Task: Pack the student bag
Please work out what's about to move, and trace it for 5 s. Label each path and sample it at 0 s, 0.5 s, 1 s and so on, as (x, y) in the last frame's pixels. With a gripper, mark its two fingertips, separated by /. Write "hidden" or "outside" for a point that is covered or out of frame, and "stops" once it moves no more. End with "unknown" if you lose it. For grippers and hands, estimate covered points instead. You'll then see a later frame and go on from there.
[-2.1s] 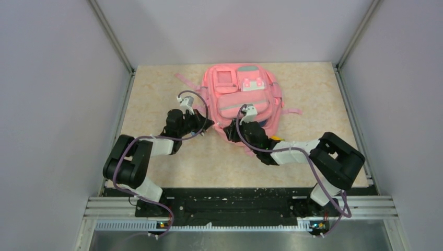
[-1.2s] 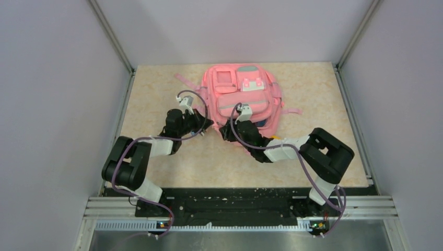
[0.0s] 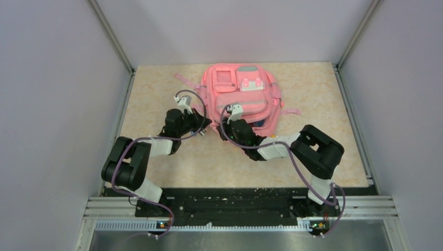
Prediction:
pink backpack: (242, 103) (242, 103) (242, 103) (242, 103) (242, 102) (242, 101) (242, 101) (240, 99) (237, 98) stops
robot's left gripper: (212, 121)/(212, 121) (210, 120)/(210, 120) (213, 121)/(213, 121) (213, 121)/(213, 121) (212, 116)/(212, 116) (202, 115)/(211, 115) (214, 100)/(226, 101) (214, 103)/(226, 103) (212, 102)/(223, 102) (204, 108)/(216, 105) (205, 120)/(215, 115)
robot's right gripper: (218, 126)/(220, 125) (216, 125)/(217, 125) (227, 131)/(227, 131) (244, 133)/(244, 133) (257, 126)/(258, 126) (258, 125)/(274, 124) (267, 115)/(280, 120) (253, 111)/(260, 114) (243, 104)/(253, 106) (250, 113)/(261, 111) (247, 115)/(255, 112)

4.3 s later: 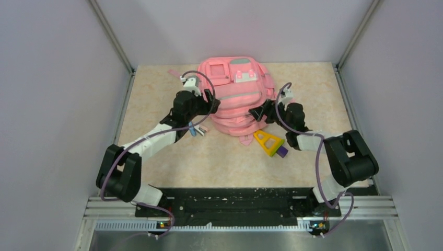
pink backpack: (235, 96) (234, 96) (233, 96) (233, 96) (234, 96) (234, 95) (232, 93) (243, 99) (246, 102) stops
robot's left gripper: (206, 102)/(219, 102) (203, 119)/(215, 114) (210, 123)/(219, 119) (217, 119)/(217, 119) (209, 116)/(209, 116) (207, 115)/(207, 115) (208, 114)/(208, 114) (210, 114)/(210, 114) (200, 105)/(208, 104) (201, 115)/(209, 112) (203, 117)/(209, 114)
robot's right gripper: (249, 110)/(260, 110) (248, 114)/(257, 111) (246, 117)/(251, 115) (254, 115)/(254, 115) (266, 110)/(266, 110) (267, 98)/(267, 97) (266, 87)/(266, 87) (279, 97)/(280, 97) (282, 101)/(300, 99) (263, 118)/(273, 109) (260, 115)/(266, 108)

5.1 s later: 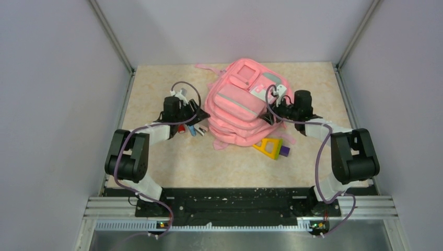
pink backpack: (246, 103) (247, 103) (247, 103) (247, 103) (247, 105) (247, 106) (248, 107) (248, 109) (248, 112) (250, 112) (254, 111)
yellow triangular toy with purple end: (272, 148) (272, 148) (272, 148) (272, 148) (272, 148) (272, 148) (270, 150) (267, 155) (264, 160) stops
red stamp with black knob: (181, 125) hidden hidden hidden hidden hidden hidden hidden hidden (171, 127) (165, 129)
robot's left gripper: (204, 118)/(209, 115) (209, 117)/(209, 117) (208, 117)/(208, 117) (210, 117)/(210, 117) (208, 116)/(208, 116) (209, 117)/(209, 117) (210, 118)/(210, 118) (212, 120)/(212, 120) (208, 118)/(208, 118) (208, 118)/(208, 118) (214, 119)/(214, 119)
robot's right gripper: (259, 116)/(265, 109) (254, 120)/(258, 114) (254, 120)/(254, 120) (249, 123)/(249, 123) (244, 127)/(244, 127) (241, 132)/(245, 130) (248, 129)/(248, 129) (243, 137)/(243, 137) (228, 139)/(228, 139) (220, 130)/(221, 130) (216, 113)/(216, 113)

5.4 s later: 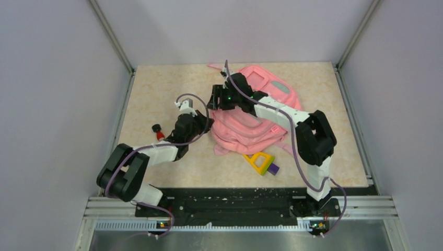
red stamp with black knob: (159, 132) (148, 137) (141, 144) (138, 148) (138, 148) (138, 146) hidden (190, 119) (204, 120) (228, 118) (241, 116)
robot's left gripper: (213, 120)/(213, 120) (179, 123)/(192, 117) (125, 143)/(136, 130) (130, 151)/(138, 142) (133, 153)/(137, 148) (133, 151)/(137, 146) (149, 134)/(154, 130) (181, 123)/(187, 121) (194, 121)/(199, 120) (226, 122)/(231, 121) (240, 119)/(245, 116)
robot's right gripper: (208, 106)/(218, 105) (234, 106)/(247, 98) (236, 118)/(247, 106) (236, 118)/(247, 106) (238, 119)/(249, 107) (239, 125)/(249, 112) (243, 126)/(251, 116) (245, 122)/(248, 118) (247, 116)/(248, 115) (251, 109)/(252, 109) (252, 108)/(252, 108)

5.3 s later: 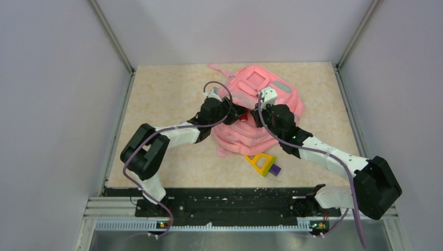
small blue stick: (183, 130) (183, 130) (183, 130) (183, 130) (183, 130) (183, 130) (183, 132) (199, 133) (229, 134) hidden hidden
robot's left gripper: (243, 114)/(246, 110) (243, 113)/(250, 106) (222, 113)/(234, 111) (170, 136)/(184, 130) (174, 141)/(185, 136) (178, 134)/(187, 130) (183, 131)/(186, 130) (187, 129)/(191, 128) (234, 141)/(237, 141) (239, 126)/(242, 125) (235, 112)/(238, 110)

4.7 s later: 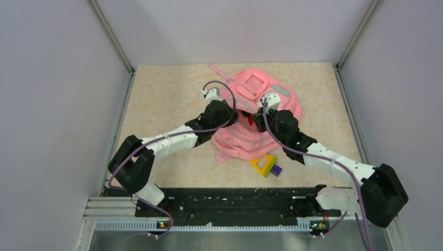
small white and pink stapler: hidden hidden hidden hidden (193, 130) (198, 130) (214, 127) (242, 119) (241, 114) (240, 114) hidden
robot's left gripper: (234, 116)/(237, 115) (236, 111)/(242, 108) (226, 115)/(237, 113) (181, 124)/(193, 117) (183, 133)/(195, 126) (192, 128)/(197, 125) (212, 123)/(217, 121) (238, 113)/(242, 111) (235, 108)/(239, 105) (221, 111)/(233, 106) (206, 111)/(221, 109)
robot's right gripper: (253, 114)/(254, 114) (254, 114)/(255, 114) (254, 115)/(255, 114) (254, 115)/(255, 114) (254, 115)/(254, 115) (254, 115)/(254, 115) (253, 115)/(254, 115) (253, 116)/(254, 116) (253, 115)/(253, 115) (252, 116)/(253, 116) (247, 129)/(263, 123)

